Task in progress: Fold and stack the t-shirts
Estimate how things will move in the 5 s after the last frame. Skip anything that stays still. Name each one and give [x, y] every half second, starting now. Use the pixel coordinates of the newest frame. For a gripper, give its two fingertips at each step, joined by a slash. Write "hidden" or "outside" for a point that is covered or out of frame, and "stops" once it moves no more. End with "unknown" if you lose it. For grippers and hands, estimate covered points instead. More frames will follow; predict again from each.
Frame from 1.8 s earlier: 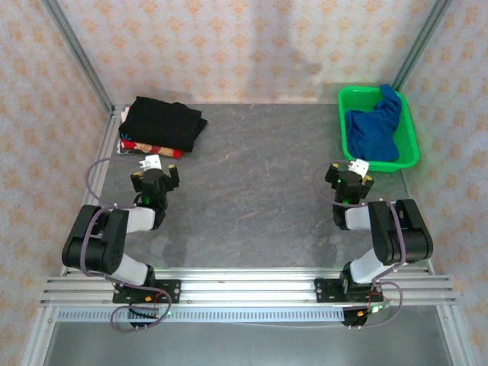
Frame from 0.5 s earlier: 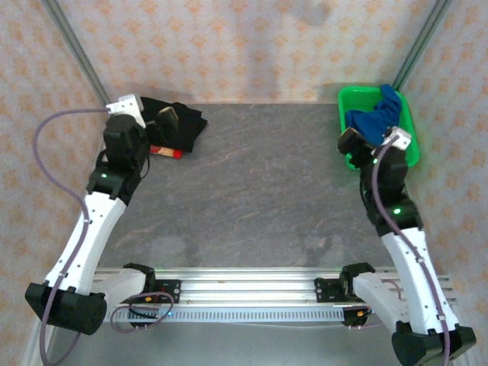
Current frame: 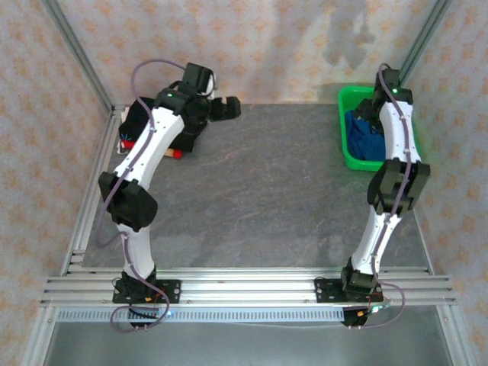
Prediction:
blue t-shirt: [374, 128] [374, 128] [357, 98] [321, 86] [232, 137] [233, 170] stops
robot's left gripper: [209, 114]/[235, 109] [210, 137]/[236, 132] [208, 132]/[234, 127] [183, 81]/[209, 72] [146, 90]/[175, 80] [176, 165]/[203, 159] [165, 199]/[182, 188] [172, 197]/[180, 191] [178, 192]/[178, 192] stops
robot's right gripper: [361, 118]/[382, 132] [360, 142]/[371, 148] [364, 124]/[365, 124] outside [275, 84]/[276, 86] [284, 146]/[304, 162] [228, 208]/[246, 210] [213, 215]/[229, 214] [200, 211]/[216, 209] [204, 211]/[213, 209] [211, 213]/[214, 212]

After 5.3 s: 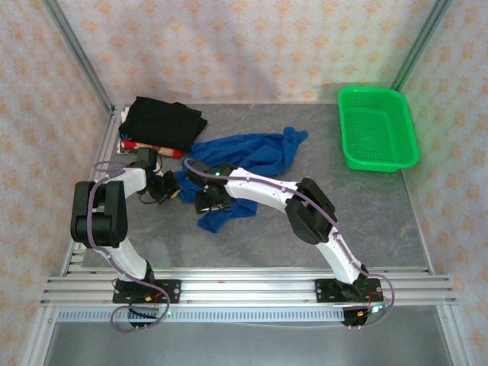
blue t-shirt: [236, 169] [236, 169] [236, 169] [239, 139] [242, 109] [244, 96] [244, 108] [244, 121] [248, 122] [259, 108] [261, 123]
robot's left gripper: [178, 192]/[178, 192] [177, 192]/[177, 192] [177, 192]/[177, 192] [166, 156]/[166, 156] [147, 93]/[147, 93] [133, 18]/[133, 18] [121, 20]/[121, 20] [130, 19]/[130, 19] [169, 33]/[169, 33] [148, 5]/[148, 5] [170, 134]/[173, 133]
robot's right gripper: [203, 209]/[218, 206] [202, 220]/[215, 214] [219, 211]/[219, 211] [257, 142]/[257, 142] [330, 86]/[330, 86] [354, 30]/[354, 30] [367, 53]/[367, 53] [370, 53]/[370, 53] [355, 39]/[356, 39] [368, 19]/[368, 19] [335, 167]/[336, 168]

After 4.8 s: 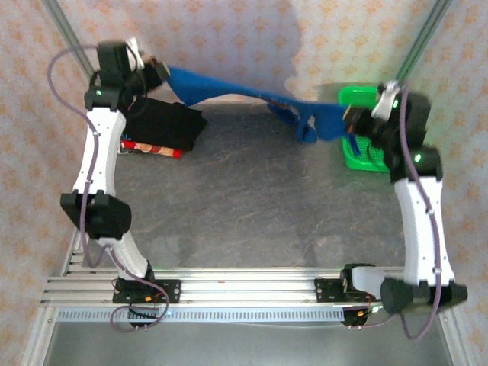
blue t-shirt: [265, 100] [255, 158] [255, 158] [255, 158] [257, 158] [254, 162] [251, 171] [248, 182] stops
robot's left gripper: [164, 69]/[164, 69] [146, 194]/[167, 180] [158, 184]/[174, 168] [172, 186]/[183, 175] [185, 175]/[186, 174] [171, 186]/[171, 186] [164, 206]/[164, 206] [152, 220]/[166, 204] [191, 154]/[205, 143] [186, 166]/[198, 157] [182, 165]/[197, 154]
robot's right gripper: [349, 110]/[349, 110] [333, 196]/[349, 214] [334, 211]/[345, 224] [333, 223]/[341, 234] [334, 221]/[341, 230] [341, 220]/[341, 220] [350, 234]/[350, 234] [346, 188]/[356, 201] [305, 157]/[310, 161] [318, 162]/[320, 163] [320, 153]/[329, 159]

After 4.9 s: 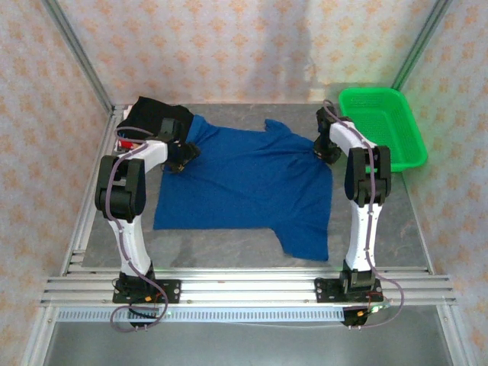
blue t-shirt: [249, 183] [249, 182] [249, 182] [252, 183] [253, 184] [253, 184] [252, 185] [252, 185] [251, 180] [250, 175] [251, 169]
robot's left gripper: [182, 166]/[196, 155] [174, 148]/[191, 134] [153, 203]/[168, 186] [147, 220]/[162, 202] [150, 225]/[164, 209] [154, 226]/[164, 217] [159, 223]/[160, 222] [159, 222]/[159, 222] [167, 209]/[167, 209] [163, 188]/[163, 188] [162, 180]/[162, 180]
robot's right gripper: [323, 157]/[328, 161] [327, 135]/[339, 145] [323, 184]/[327, 188] [337, 196]/[340, 199] [332, 194]/[343, 204] [321, 254]/[333, 263] [316, 261]/[326, 268] [323, 253]/[323, 253] [325, 230]/[325, 230] [330, 203]/[330, 203] [333, 192]/[333, 192]

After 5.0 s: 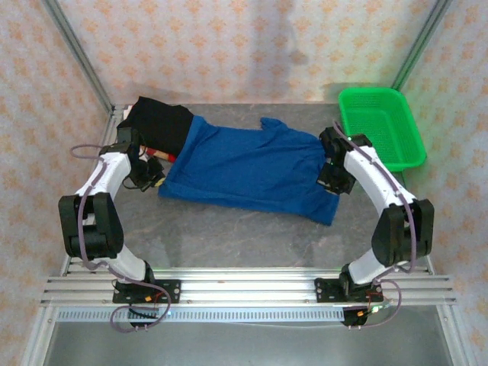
robot's left gripper: [162, 180]/[162, 180] [163, 172]/[163, 172] [164, 174]/[165, 174] [156, 164]/[168, 152] [175, 171]/[186, 163] [193, 189]/[193, 188] [195, 171]/[196, 171] [188, 153]/[195, 149] [198, 179]/[205, 176] [197, 183]/[204, 179] [195, 187]/[202, 184]
robot's right gripper: [333, 191]/[333, 191] [330, 171]/[330, 171] [327, 166]/[327, 166] [316, 155]/[316, 155] [305, 143]/[317, 152] [299, 159]/[313, 171] [297, 161]/[310, 173] [297, 170]/[311, 182] [296, 177]/[305, 186] [296, 168]/[299, 171] [286, 145]/[287, 145]

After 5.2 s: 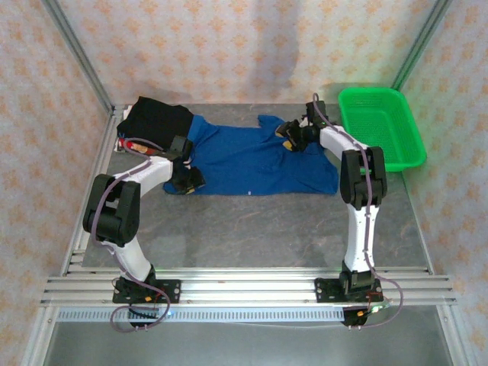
blue t-shirt: [251, 159] [251, 160] [251, 166] [252, 189] [252, 195] stops
robot's left gripper: [194, 188]/[201, 184] [186, 185]/[194, 180] [179, 192]/[187, 187] [175, 219]/[183, 213] [166, 198]/[183, 187] [185, 158]/[199, 152] [187, 152]/[199, 150] [190, 151]/[200, 149] [194, 150]/[194, 150] [188, 150]/[191, 149] [188, 149]/[191, 149]
robot's right gripper: [277, 134]/[284, 143] [304, 154]/[313, 164] [318, 186]/[323, 192] [332, 219]/[338, 225] [329, 198]/[340, 208] [307, 196]/[318, 203] [305, 196]/[316, 204] stops

